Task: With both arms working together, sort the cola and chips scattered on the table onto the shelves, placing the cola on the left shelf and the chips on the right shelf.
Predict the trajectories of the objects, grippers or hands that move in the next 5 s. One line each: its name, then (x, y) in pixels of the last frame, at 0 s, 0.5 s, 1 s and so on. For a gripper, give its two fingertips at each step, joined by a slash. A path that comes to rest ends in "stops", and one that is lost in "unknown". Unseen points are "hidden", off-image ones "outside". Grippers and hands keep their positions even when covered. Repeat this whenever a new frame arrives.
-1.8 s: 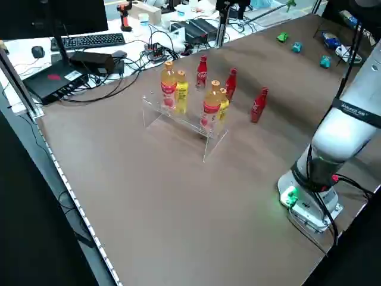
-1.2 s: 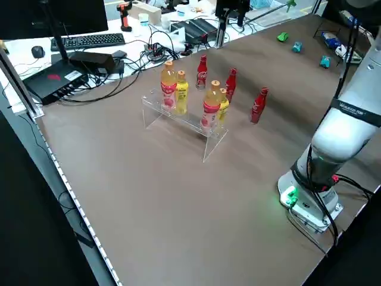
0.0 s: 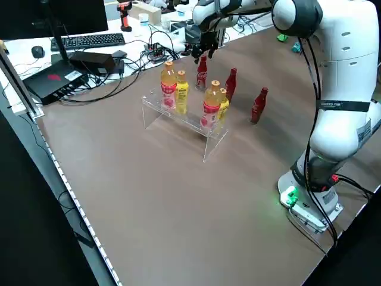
robot's left gripper: (209, 57)/(196, 62) (205, 58)/(195, 63) (207, 56)/(198, 60) (207, 60)/(200, 63) (207, 61)/(201, 63) (206, 61)/(203, 63) (204, 54)/(204, 54) (207, 50)/(204, 51) (209, 55)/(199, 60) stops
robot's right gripper: (296, 31)/(287, 27) (289, 34)/(281, 29) (286, 36)/(281, 32) (283, 33)/(283, 32) (294, 22)/(293, 21) outside outside outside outside outside outside

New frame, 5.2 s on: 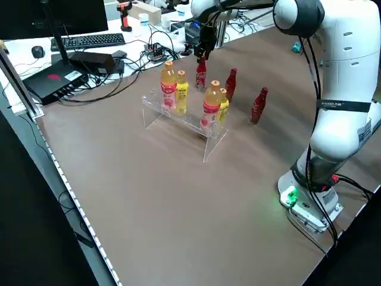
red cola bottle: (201, 74) (199, 69) (198, 64) (199, 63) (200, 61) (201, 66) (201, 84) (201, 99) (202, 102) (202, 105) (202, 105)
robot's left gripper: (206, 59)/(199, 62) (204, 59)/(200, 61) (203, 45)/(199, 47) (214, 26)/(208, 27) (209, 24)/(202, 25) (204, 44)/(196, 46) (202, 69)/(195, 71) (205, 78)/(198, 80) (208, 76)/(196, 80) (213, 49)/(193, 53) (233, 43)/(217, 49)
robot's right gripper: outside outside outside outside outside outside outside/(341, 0) (319, 29)/(310, 29) (307, 38)/(298, 37) (304, 44)/(295, 43) (301, 47)/(296, 47)

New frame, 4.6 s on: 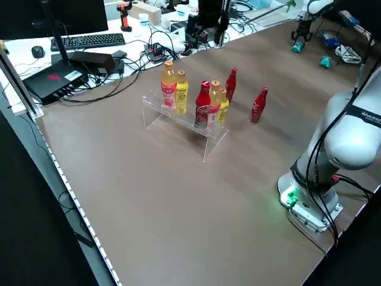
red cola bottle: (230, 85) (230, 85) (230, 85) (230, 85) (230, 85) (229, 85) (226, 80) (215, 62) (204, 70) (192, 77) (186, 84)
robot's left gripper: (216, 43)/(197, 48) (234, 46)/(219, 52) (233, 67)/(221, 72) (234, 73)/(226, 76) (235, 73)/(228, 77) (235, 74)/(231, 76) (231, 68)/(227, 69) (219, 44)/(213, 45) (201, 48)/(193, 49) (193, 55)/(184, 56) (193, 68)/(185, 69)
robot's right gripper: (304, 46)/(295, 45) (300, 46)/(296, 46) (320, 23)/(316, 23) outside outside outside outside outside outside outside (357, 1)/(347, 3)

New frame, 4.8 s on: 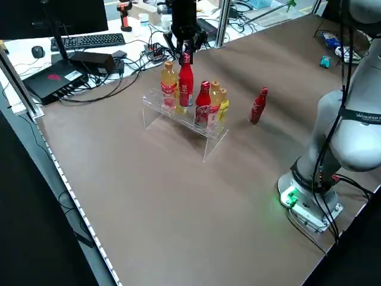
red cola bottle: (186, 81) (187, 88) (188, 96) stops
robot's left gripper: (192, 64)/(184, 65) (193, 73)/(185, 74) (193, 75)/(182, 76) (205, 47)/(182, 48) (253, 53)/(236, 55) (262, 78)/(246, 81) (269, 85)/(253, 88) (267, 89)/(255, 92) (266, 90)/(257, 93) (267, 91)/(259, 93) (267, 92)/(260, 94)
robot's right gripper: outside (341, 29)/(332, 31) (339, 46)/(329, 49) (334, 54)/(324, 56) (332, 59)/(323, 62) (323, 55)/(322, 56) (336, 19)/(335, 20) outside outside outside outside

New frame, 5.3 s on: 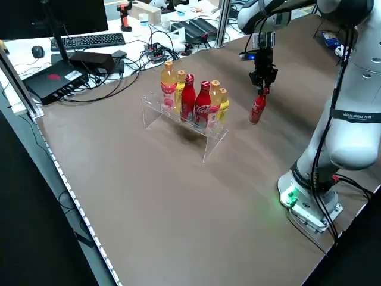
red cola bottle: (258, 106) (249, 91) (239, 76) (226, 65) (204, 62) (186, 63) (175, 68) (169, 75) (167, 78) stops
robot's left gripper: (267, 93)/(261, 94) (266, 92)/(261, 93) (257, 62)/(252, 63) (232, 48)/(225, 46) (212, 41)/(204, 39) (194, 42)/(186, 39) (180, 49)/(172, 47) (173, 59)/(166, 56) (170, 61)/(163, 58) (171, 60)/(164, 58) (173, 60)/(165, 57)

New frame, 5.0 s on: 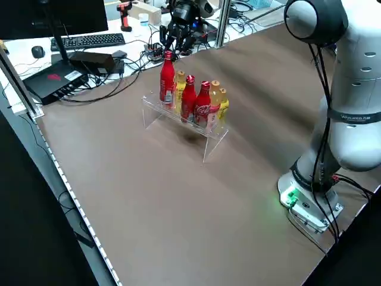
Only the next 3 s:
red cola bottle: (167, 79) (165, 84) (163, 87) stops
robot's left gripper: (173, 60)/(165, 57) (182, 61)/(161, 53) (209, 53)/(188, 47) (231, 39)/(215, 34) (230, 29)/(216, 30) (242, 2)/(225, 7) (242, 9)/(224, 13)

